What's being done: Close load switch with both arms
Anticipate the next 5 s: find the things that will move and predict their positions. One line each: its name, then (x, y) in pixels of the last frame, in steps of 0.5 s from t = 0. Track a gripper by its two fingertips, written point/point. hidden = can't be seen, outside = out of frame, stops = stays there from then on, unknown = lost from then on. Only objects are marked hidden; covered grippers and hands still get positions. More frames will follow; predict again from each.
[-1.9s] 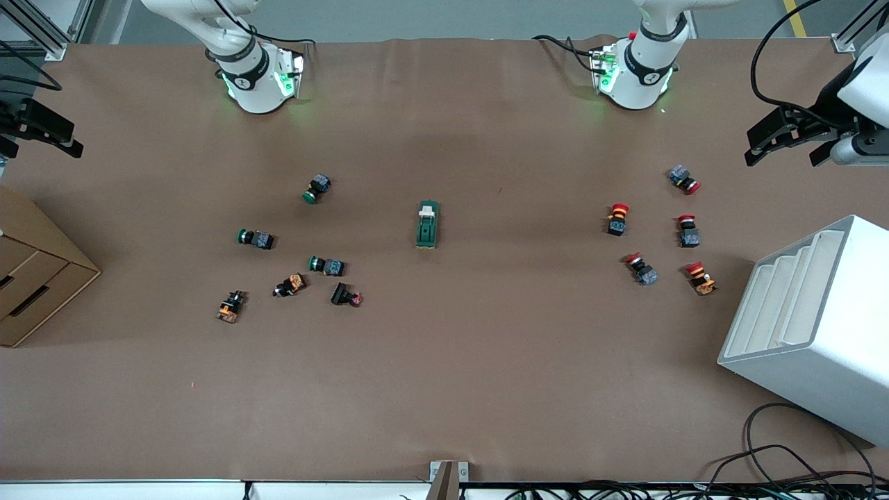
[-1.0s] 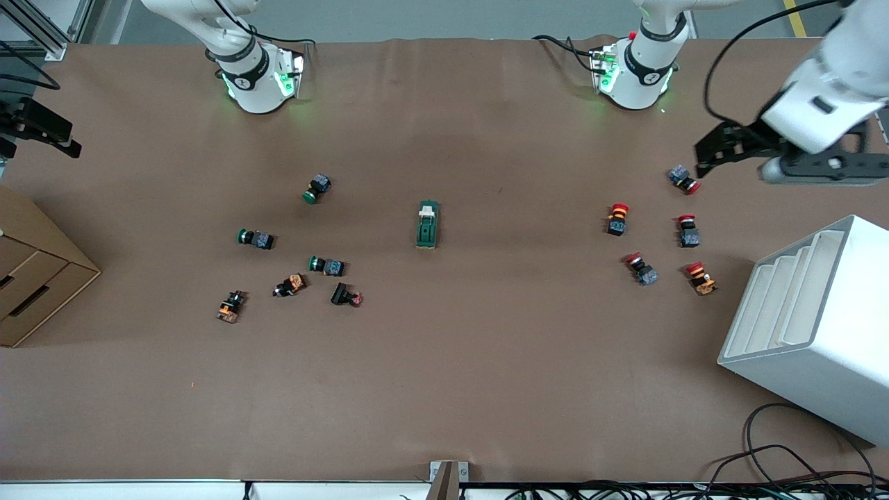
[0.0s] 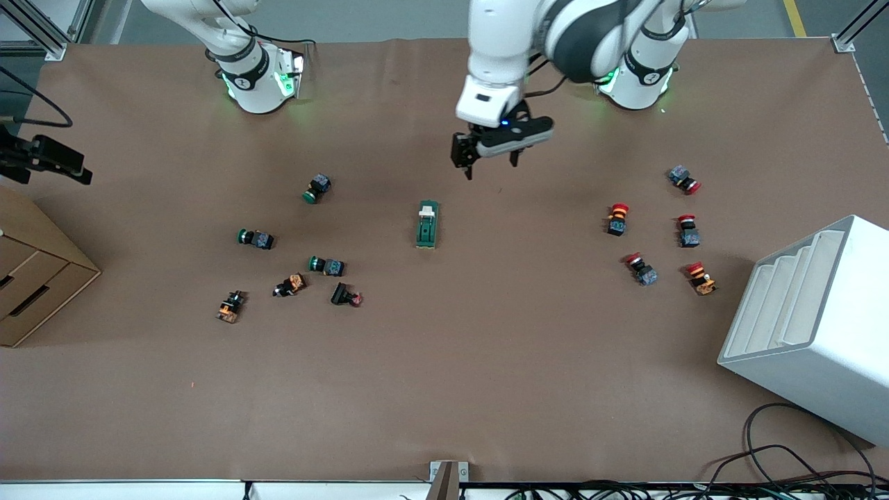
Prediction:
robot's left gripper: (469, 177)/(510, 165) (425, 176)/(462, 168) (414, 169)/(449, 166) (421, 185)/(454, 183) (415, 190)/(447, 191) stops
robot's right gripper: (30, 179)/(88, 179) (40, 208)/(96, 209) (71, 240)/(122, 241) (165, 231)/(211, 244) (287, 219)/(323, 241) (370, 203)/(404, 219) (402, 203)/(435, 215) (422, 199)/(454, 211) (425, 200)/(457, 212) (426, 206)/(457, 218) (424, 209)/(455, 223)

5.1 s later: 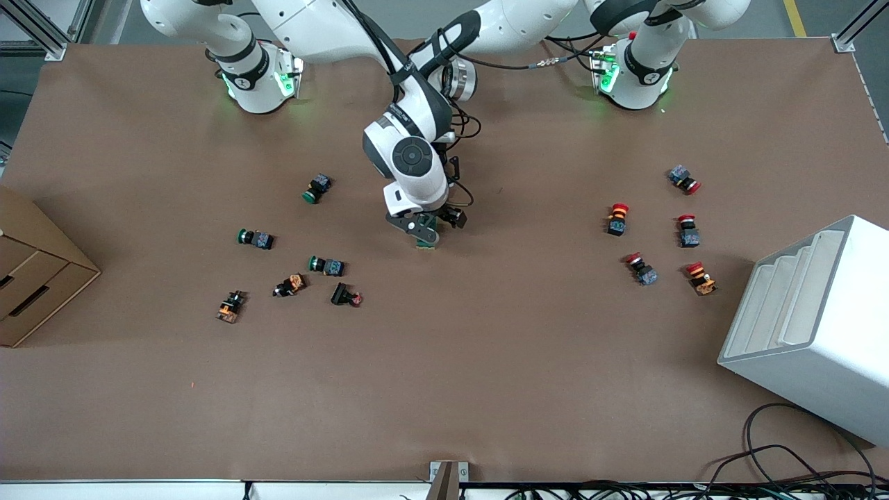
robot's left gripper: (413, 195)/(446, 197) (413, 195)/(446, 197) (413, 195)/(446, 197) (413, 195)/(446, 197) (413, 195)/(446, 197) (413, 195)/(446, 197) (410, 197)/(444, 197) (402, 202)/(439, 196) (441, 241)/(483, 224) (560, 306)/(603, 280) (646, 296)/(697, 277)
robot's right gripper: (424, 209)/(454, 224) (421, 227)/(452, 243) (422, 231)/(453, 247) (427, 236)/(458, 252) (424, 242)/(455, 259) (405, 260)/(436, 276) (342, 274)/(378, 286) (244, 268)/(286, 269) (92, 228)/(142, 224) (33, 210)/(91, 209) (39, 205)/(97, 203)

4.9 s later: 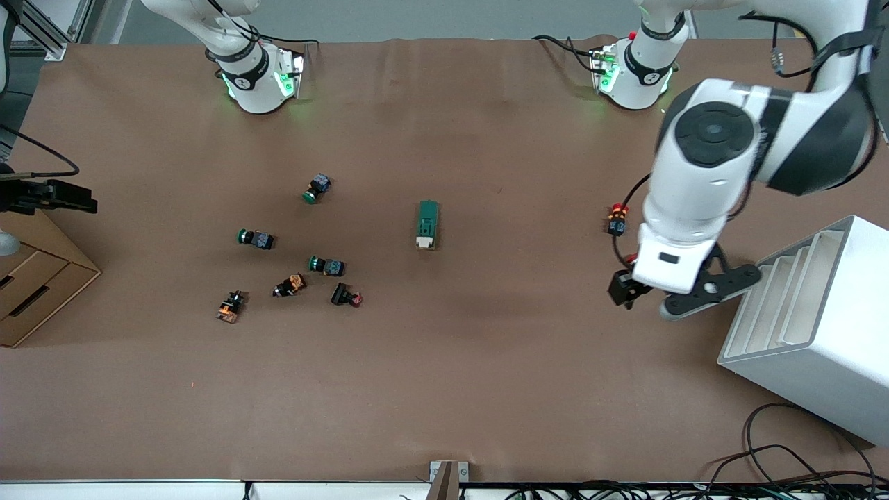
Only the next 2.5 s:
robot's left gripper: (630, 304)/(679, 284) (724, 249)/(782, 237) (770, 173)/(837, 173) (764, 125)/(825, 130) (758, 121)/(821, 123) (764, 134)/(827, 135)
robot's right gripper: (35, 208)/(94, 206) (45, 201)/(102, 198) (37, 184)/(94, 182) (31, 151)/(88, 148) (32, 161)/(90, 157) (19, 150)/(79, 147)

